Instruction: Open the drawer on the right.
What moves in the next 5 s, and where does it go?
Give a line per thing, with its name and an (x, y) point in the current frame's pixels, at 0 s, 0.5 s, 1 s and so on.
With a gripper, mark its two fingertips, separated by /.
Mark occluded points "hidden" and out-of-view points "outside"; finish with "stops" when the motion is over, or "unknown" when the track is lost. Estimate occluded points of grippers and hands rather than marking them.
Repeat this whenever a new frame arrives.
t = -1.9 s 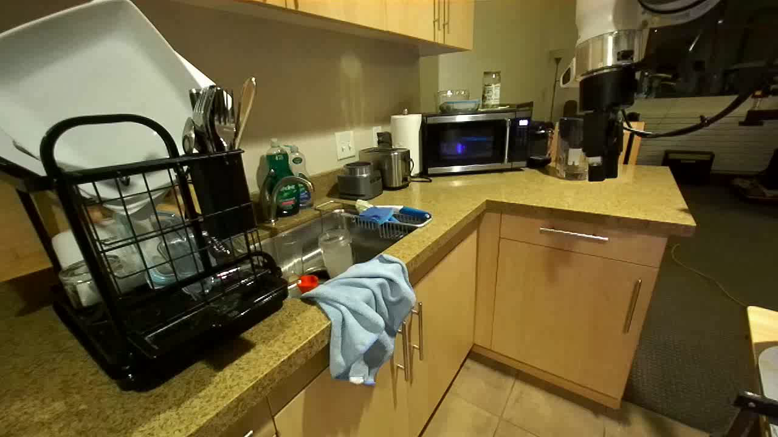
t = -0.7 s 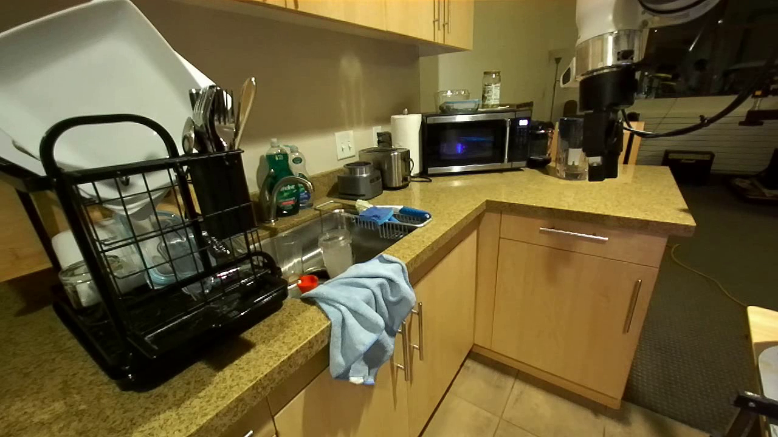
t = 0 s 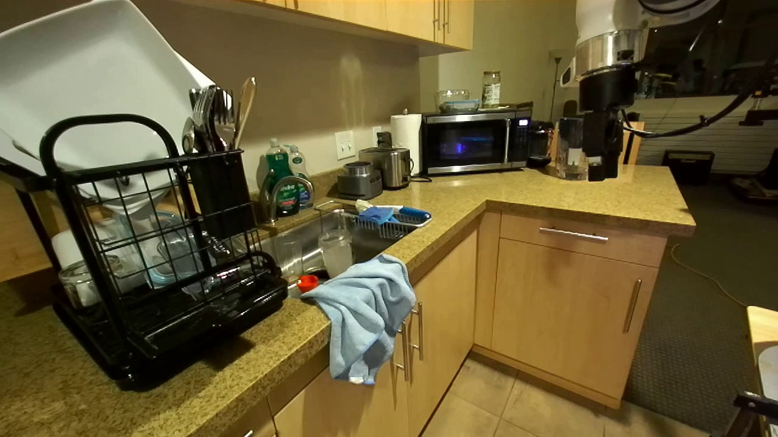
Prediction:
gripper: (610, 178)/(597, 182) (610, 178)/(597, 182) (610, 178)/(597, 182) (611, 181)/(598, 185) (607, 221)/(584, 232) (587, 230)/(557, 246) (573, 214)/(547, 235) (564, 203)/(545, 228) (553, 200)/(538, 227) (554, 201)/(541, 228) (562, 200)/(551, 227)

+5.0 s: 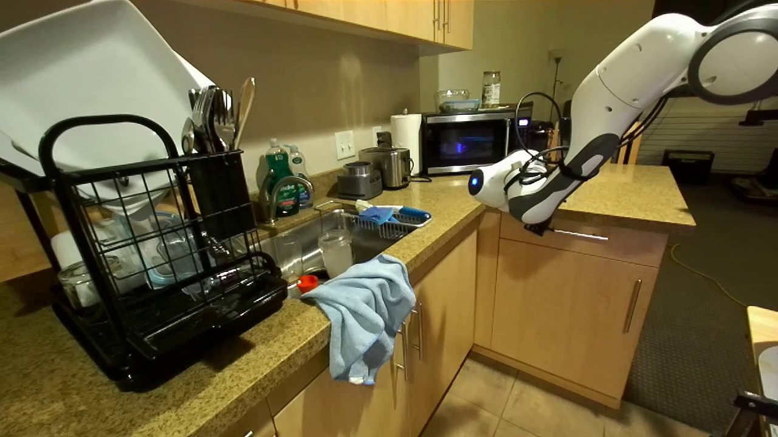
gripper: (562, 200)/(551, 227) (561, 201)/(551, 228) (563, 211)/(553, 238) (558, 219)/(554, 246) (539, 207)/(541, 231) (530, 211)/(535, 233) (532, 221)/(538, 243) (533, 227)/(541, 249) (538, 227)/(545, 249) stops

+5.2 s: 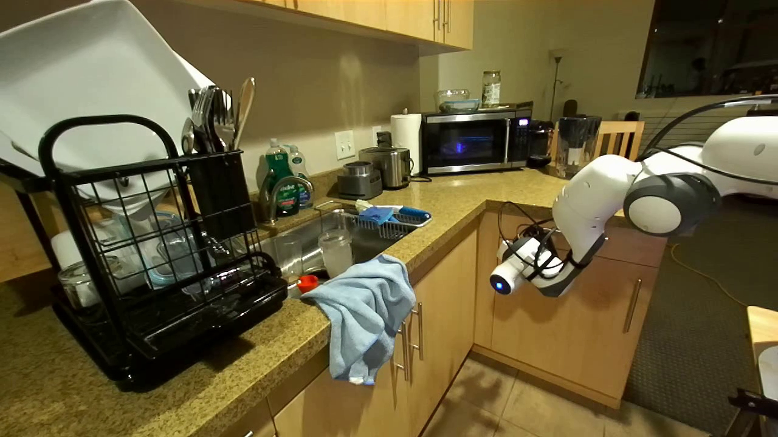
wooden cutlery drawer: (581, 240) (581, 240) (581, 240) (581, 240) (581, 240) (581, 240) (581, 241) (580, 246) (578, 252) (577, 256) (576, 258)
gripper: (540, 229)/(548, 251) (543, 228)/(551, 249) (557, 224)/(564, 246) (559, 227)/(563, 247) (569, 228)/(570, 238) (569, 228)/(569, 230) (570, 228)/(570, 231) (566, 235)/(567, 237) (560, 245)/(560, 247) (558, 250)/(559, 261) (556, 248)/(557, 272)

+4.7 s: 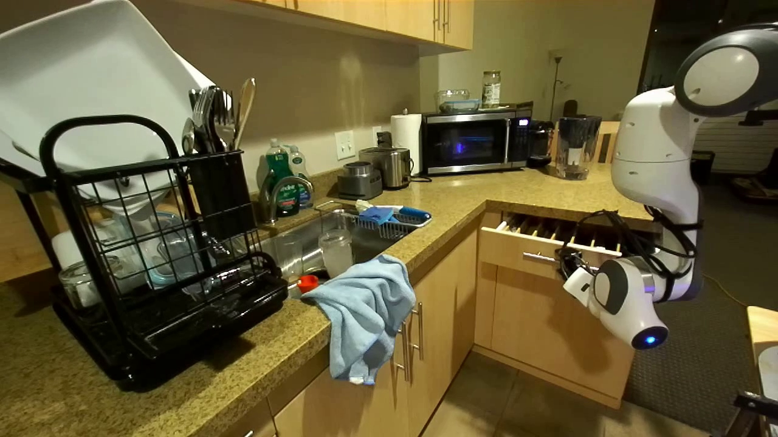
gripper: (557, 250)/(558, 267) (555, 247)/(555, 271) (539, 245)/(537, 270) (557, 224)/(551, 251) (566, 198)/(554, 226) (583, 183)/(567, 207) (600, 191)/(579, 209) (633, 215)/(610, 234) (639, 196)/(617, 217) stops

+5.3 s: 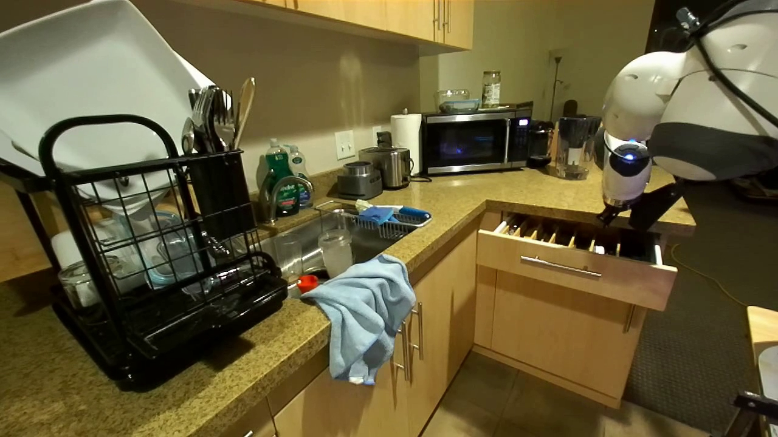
gripper: (627, 202)/(605, 223) (608, 205)/(590, 227) (608, 223)/(593, 244) (604, 230)/(589, 249) (597, 236)/(583, 255) (597, 235)/(583, 254) (596, 238)/(583, 257) (599, 251)/(584, 268) (599, 249)/(583, 264) (586, 263)/(570, 274) (585, 271)/(570, 282)

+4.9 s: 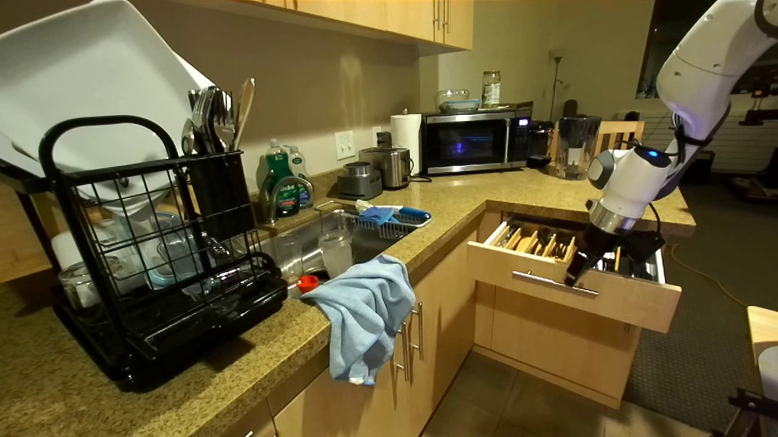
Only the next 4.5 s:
gripper: (584, 272)/(569, 283) (583, 269)/(570, 280) (577, 274)/(565, 286) (582, 259)/(569, 270) (582, 251)/(568, 262) (581, 263)/(569, 276) (582, 269)/(571, 282) (577, 274)/(566, 286) stops

